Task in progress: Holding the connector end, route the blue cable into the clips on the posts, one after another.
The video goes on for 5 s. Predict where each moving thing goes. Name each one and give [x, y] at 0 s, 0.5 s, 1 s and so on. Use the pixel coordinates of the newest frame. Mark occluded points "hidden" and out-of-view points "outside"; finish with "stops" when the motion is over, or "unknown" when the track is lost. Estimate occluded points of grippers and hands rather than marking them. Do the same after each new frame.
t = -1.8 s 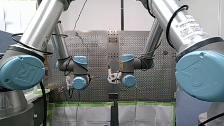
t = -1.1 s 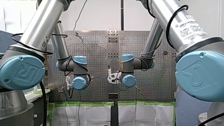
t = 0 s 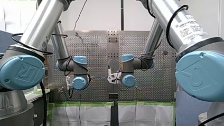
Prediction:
blue cable: [83, 90] [83, 90] [83, 90] [83, 90] [83, 90] [83, 90] [83, 90] [83, 90] [83, 90] [83, 92] [82, 94]
robot's left gripper: [88, 77] [88, 77] [88, 77] [88, 77] [88, 77] [88, 77] [88, 77] [88, 77] [88, 76] [87, 77] [85, 85]

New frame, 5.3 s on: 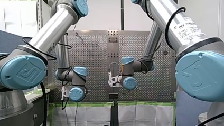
blue cable: [81, 96] [80, 94] [78, 89] [76, 85] [73, 82] [71, 78] [68, 75] [65, 73] [64, 71] [65, 69] [64, 67]
robot's left gripper: [84, 90] [85, 86] [81, 81] [80, 77] [80, 68] [77, 57] [75, 51] [71, 45] [71, 42] [72, 39] [71, 35]
robot's right gripper: [120, 79] [113, 76] [109, 63] [108, 58] [105, 56] [102, 53] [99, 48] [97, 44] [97, 42] [97, 37] [97, 34]

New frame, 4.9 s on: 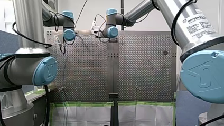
blue cable: [65, 68] [63, 67] [60, 66] [59, 66] [59, 67] [59, 68] stops
robot's left gripper: [72, 36] [71, 32] [69, 31] [69, 33] [68, 32] [69, 35] [69, 33] [69, 34] stops
robot's right gripper: [97, 34] [96, 31] [93, 28] [93, 28] [93, 31] [91, 30] [89, 31] [91, 30] [93, 33] [93, 32] [96, 33]

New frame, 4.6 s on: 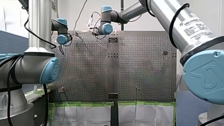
blue cable: [59, 70] [59, 70] [59, 70] [59, 70] [59, 70] [63, 70] [68, 69] [68, 69] [69, 70] [68, 69] [69, 67]
robot's left gripper: [71, 36] [70, 35] [70, 35] [71, 35] [71, 36] [69, 38] [73, 37] [72, 41] [72, 42] [71, 39] [72, 33]
robot's right gripper: [94, 32] [97, 34] [98, 34] [98, 35] [98, 35] [98, 35] stops

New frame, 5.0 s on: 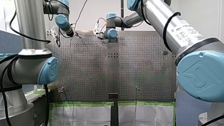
robot's left gripper: [72, 33] [75, 32] [76, 32] [76, 32] [76, 32] [76, 32] [78, 36] [77, 33] [80, 35] [81, 32] [84, 34]

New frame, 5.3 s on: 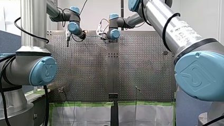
blue cable: [71, 67] [71, 67] [71, 67] [71, 66] [70, 65] [69, 63] [69, 58] [68, 53] [67, 46] [67, 41] [71, 40]
robot's left gripper: [85, 36] [85, 34] [84, 33] [85, 36] [87, 39] [91, 44] [94, 50] [96, 54] [98, 61] [102, 69] [106, 77]
robot's right gripper: [102, 37] [103, 37] [103, 37] [103, 38] [105, 44] [107, 50] [109, 55] [112, 64] [114, 68] [116, 72] [121, 77]

